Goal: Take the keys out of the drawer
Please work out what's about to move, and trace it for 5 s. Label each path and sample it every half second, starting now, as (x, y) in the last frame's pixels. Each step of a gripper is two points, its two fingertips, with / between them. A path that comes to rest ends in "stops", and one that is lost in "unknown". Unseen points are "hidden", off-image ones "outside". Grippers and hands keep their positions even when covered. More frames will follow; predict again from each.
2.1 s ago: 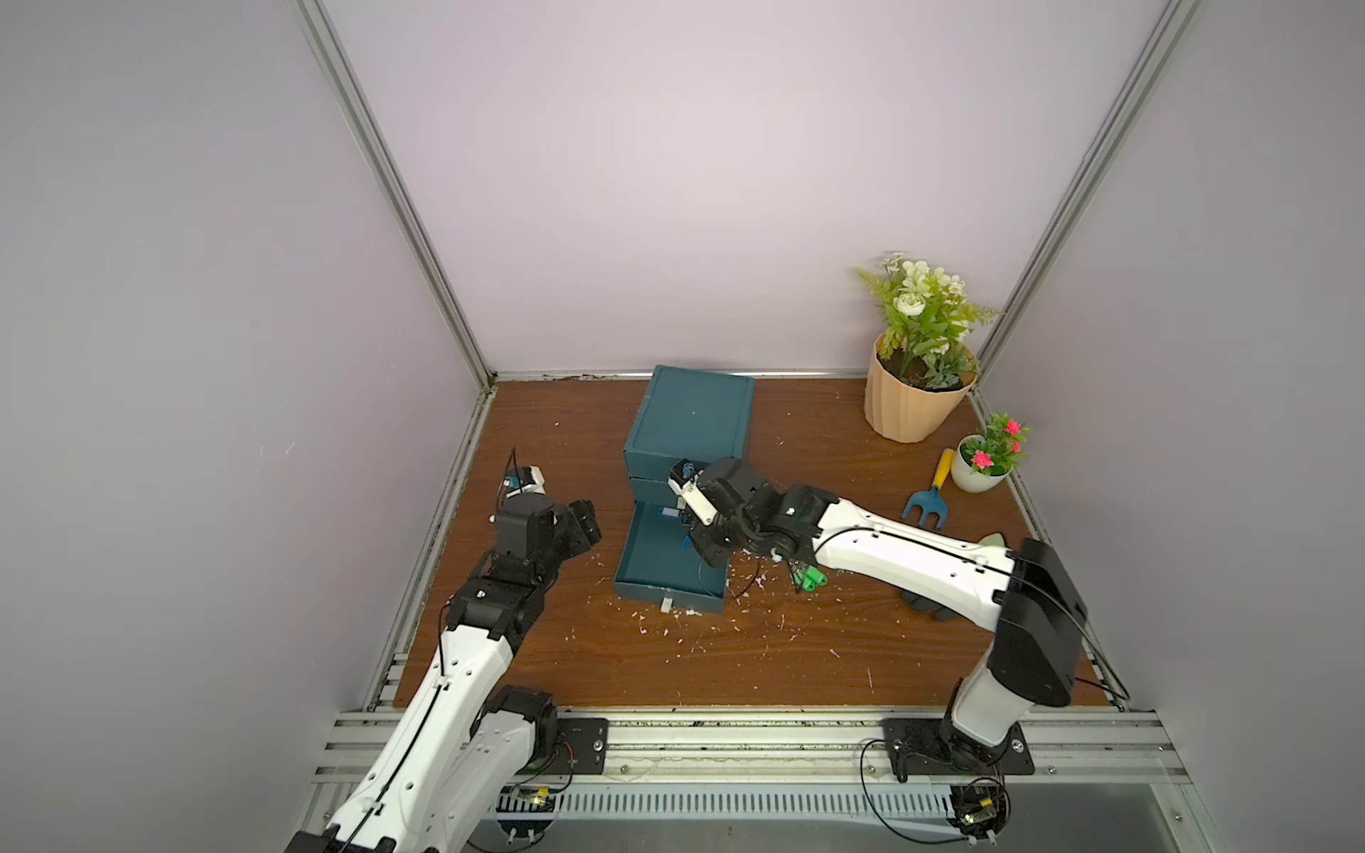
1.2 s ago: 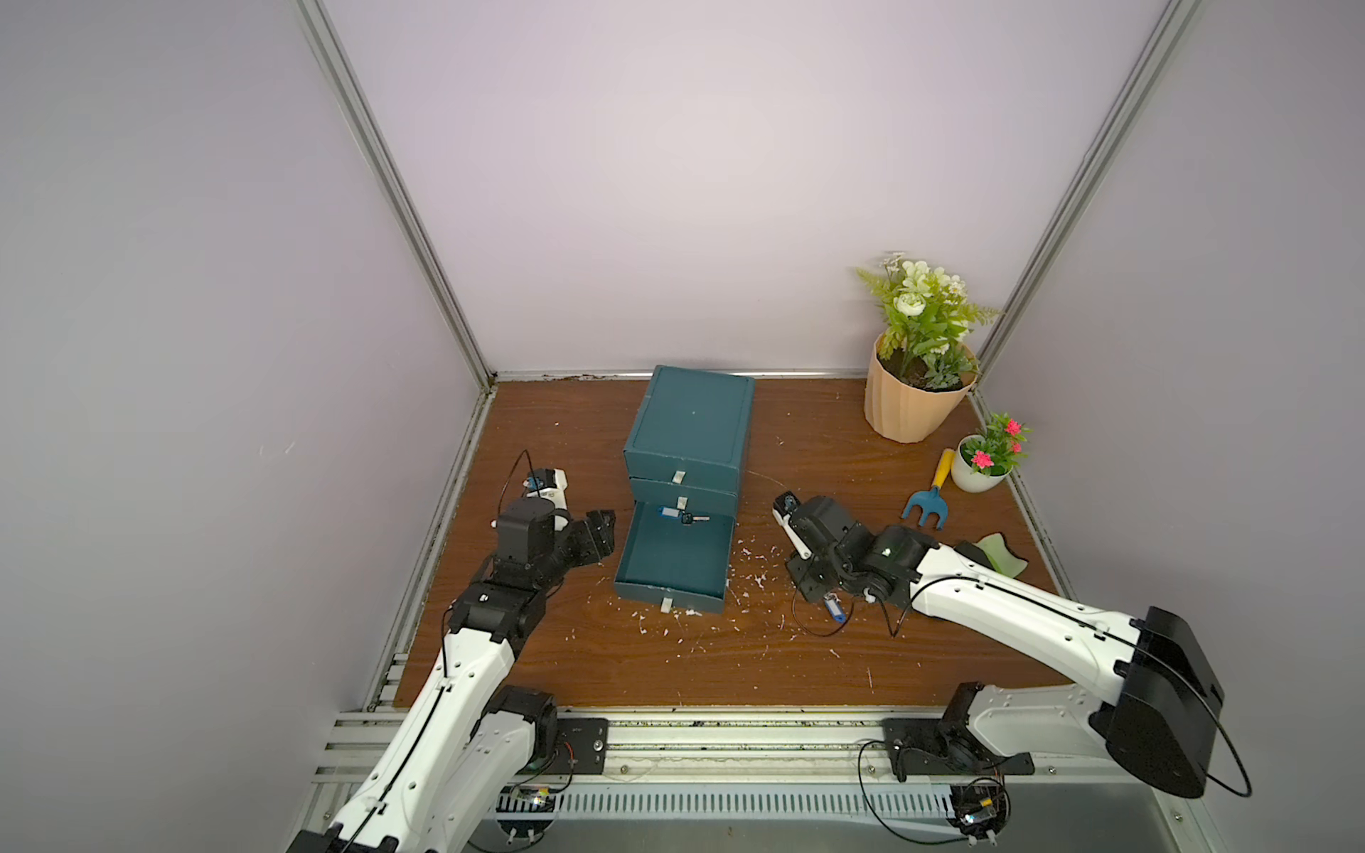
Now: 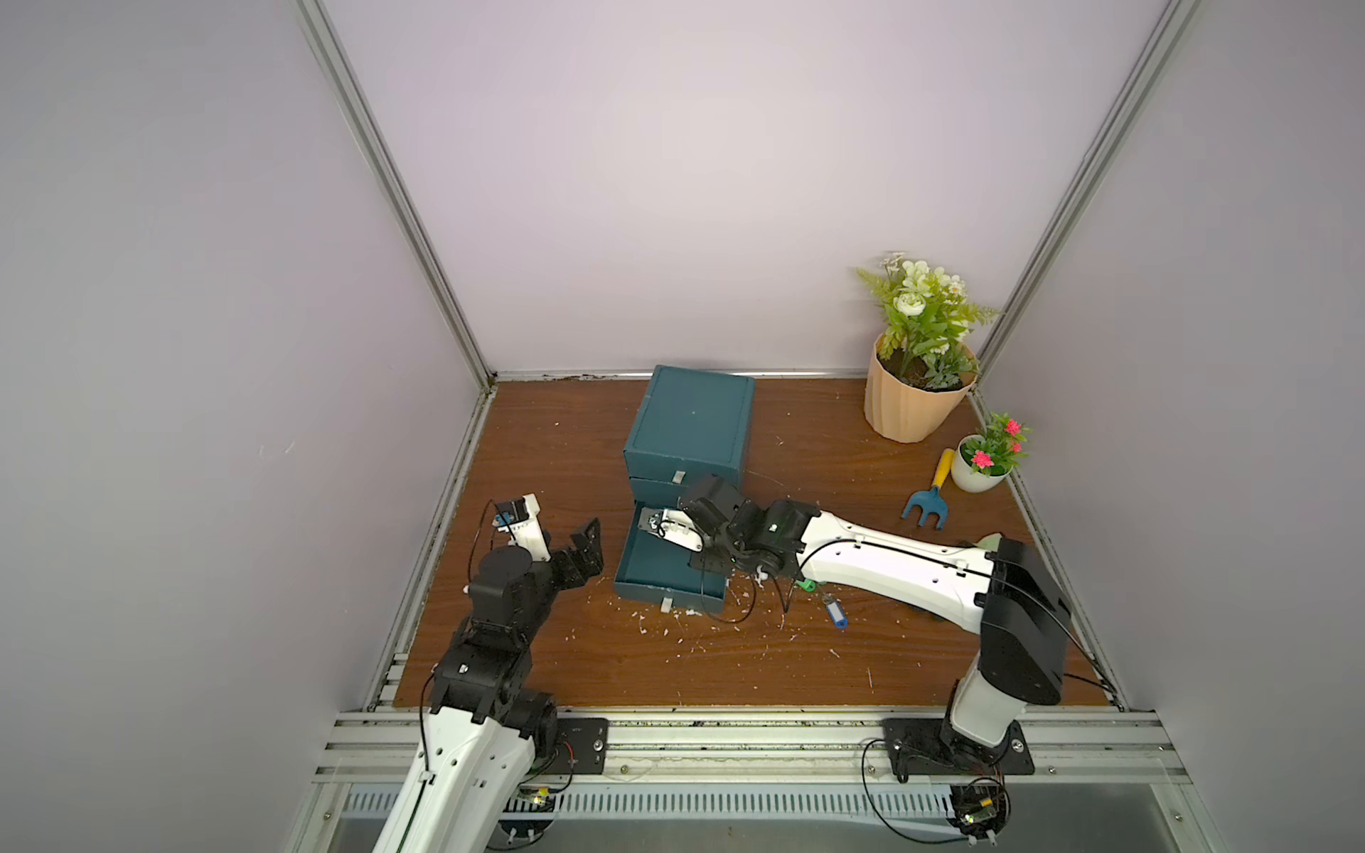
right gripper: (693, 561)/(710, 552) (691, 552)/(706, 540) (686, 543)/(701, 530) (685, 533)/(700, 521) (687, 527)/(702, 515) (690, 522)/(705, 511) (695, 518)/(704, 512) (693, 539)/(699, 534) (689, 547)/(696, 543) stops

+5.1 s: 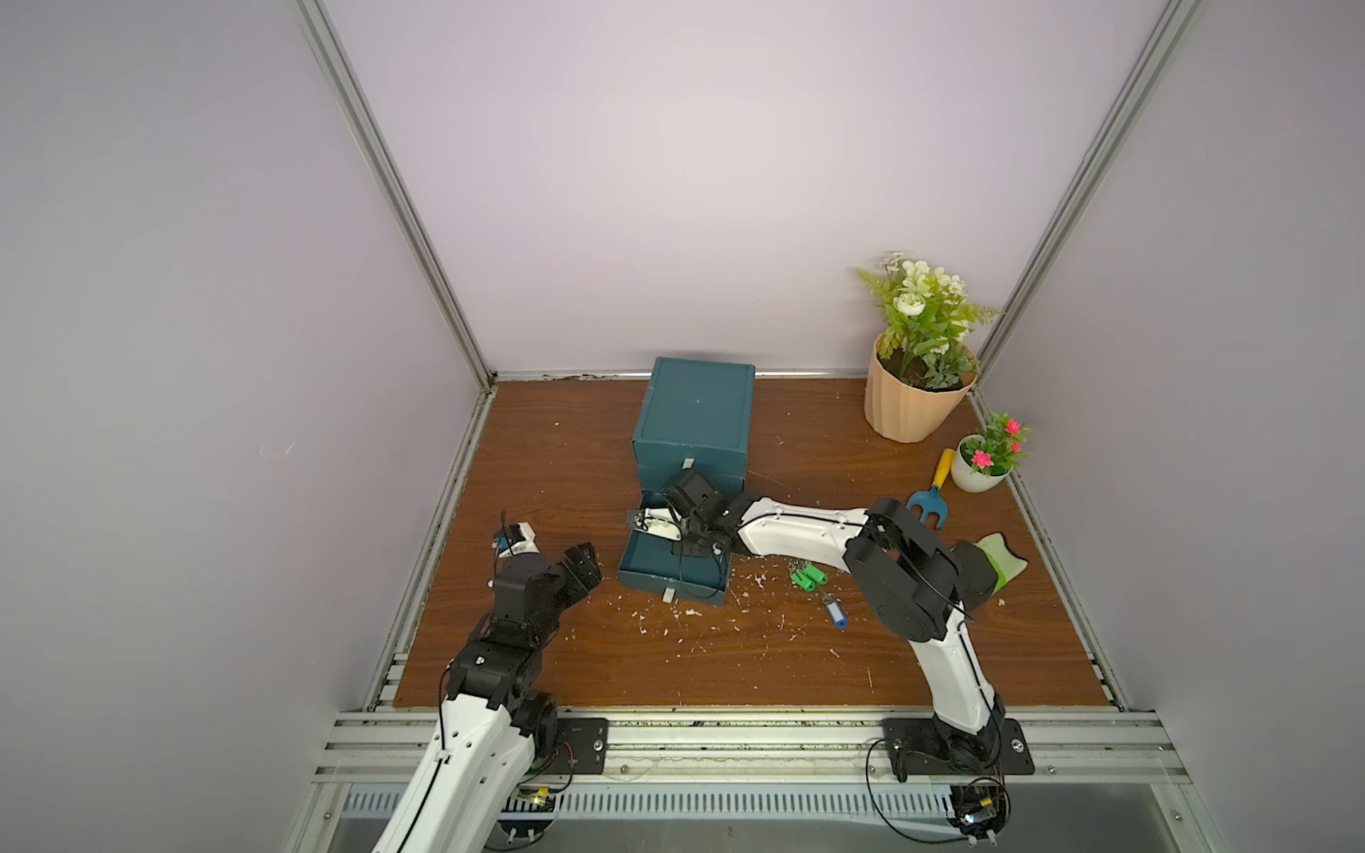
left gripper: (582, 546)/(591, 544) (584, 548)/(593, 546) (606, 532)/(614, 530) (627, 515)/(636, 515) (638, 515)/(647, 515) (634, 533)/(642, 533) (627, 557)/(636, 557) (627, 579)/(636, 580) (636, 586)/(645, 589) (648, 585)/(657, 588) (658, 579)/(667, 581)
right gripper: (685, 550)/(691, 546) (689, 548)/(695, 544) (724, 553)/(731, 550) (759, 558)/(767, 555) (798, 574)/(813, 565) (778, 496)/(789, 498) (746, 419)/(752, 429) (729, 398)/(734, 408) stops

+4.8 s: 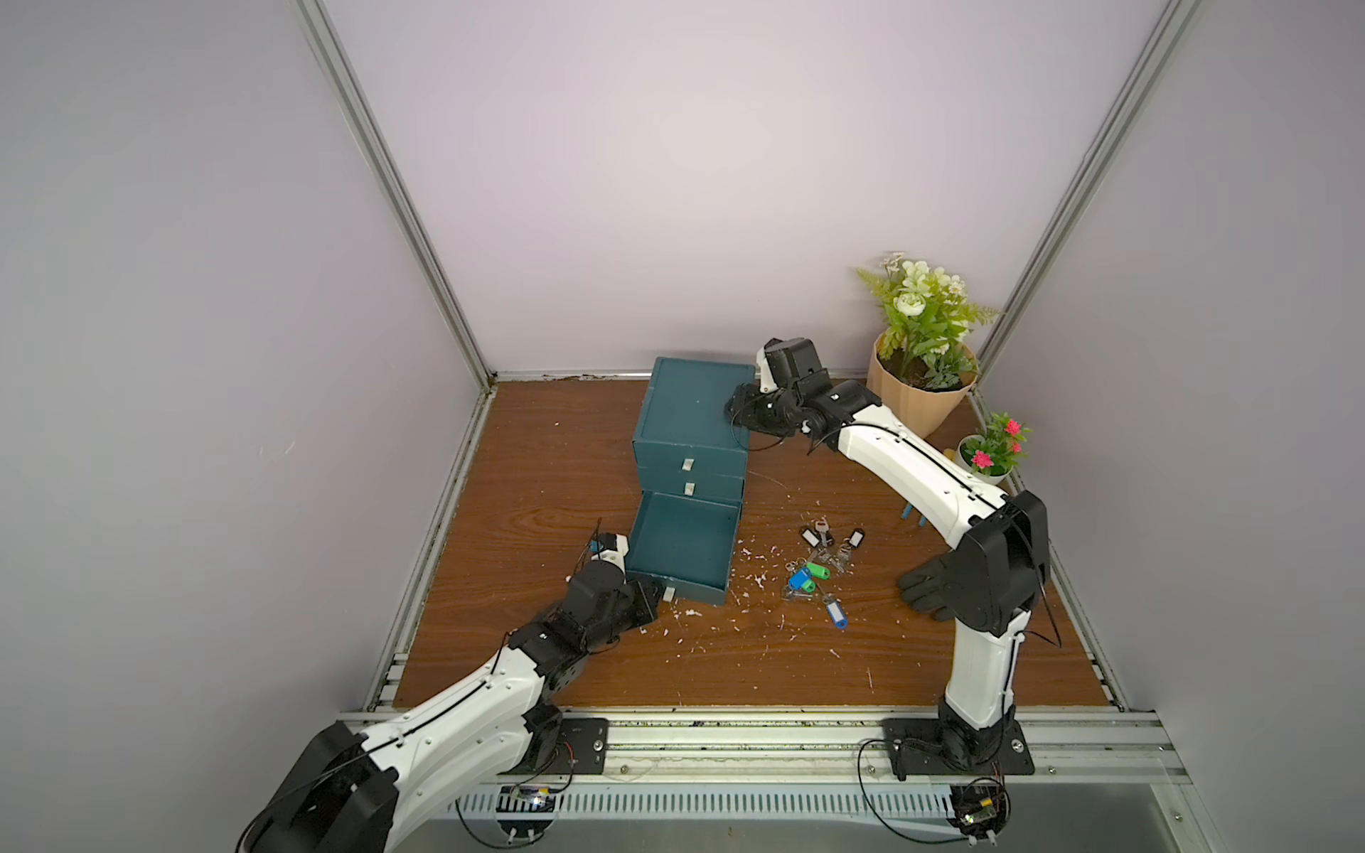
teal drawer: (682, 546) (687, 537) (691, 522) (691, 510) (691, 502) (693, 493) (693, 482) stops
left gripper: (655, 582)/(663, 584) (663, 574)/(672, 576) (674, 559)/(682, 561) (683, 543)/(691, 545) (685, 534)/(693, 537) (685, 525)/(693, 527) (683, 512)/(691, 514) (679, 506)/(688, 508) (668, 500)/(677, 501) (617, 498)/(627, 498) (556, 497)/(568, 497)
right gripper: (725, 407)/(729, 416) (725, 407)/(729, 416) (725, 407)/(729, 416) (727, 409)/(731, 418) (727, 409)/(732, 418) (727, 408)/(732, 416) (729, 406)/(733, 414) (731, 397)/(735, 405) (732, 389)/(736, 398) (795, 433)/(812, 437) (874, 490)/(907, 487)

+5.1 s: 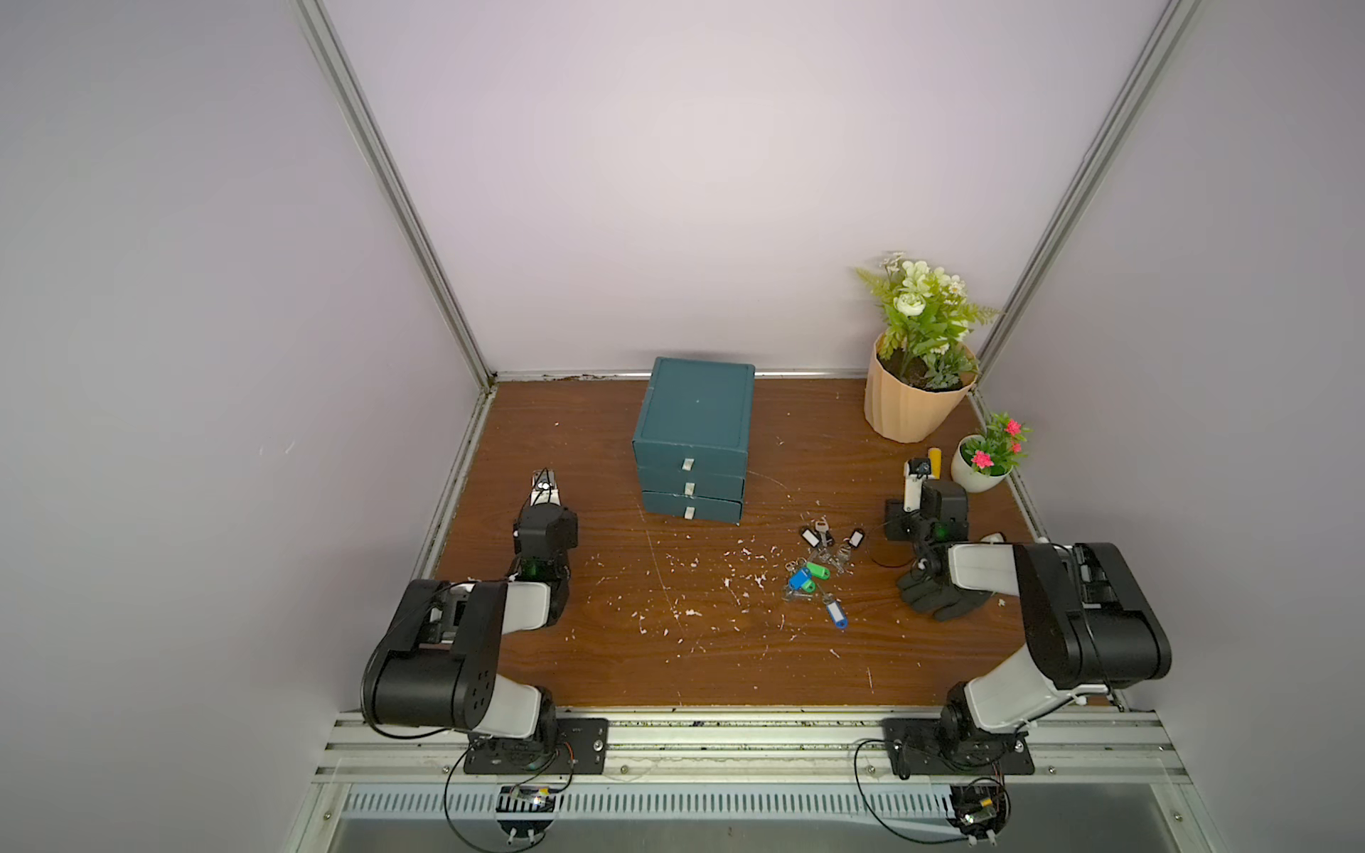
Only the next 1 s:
left gripper: (544, 497)/(557, 497) (523, 497)/(574, 495) (514, 497)/(584, 488)

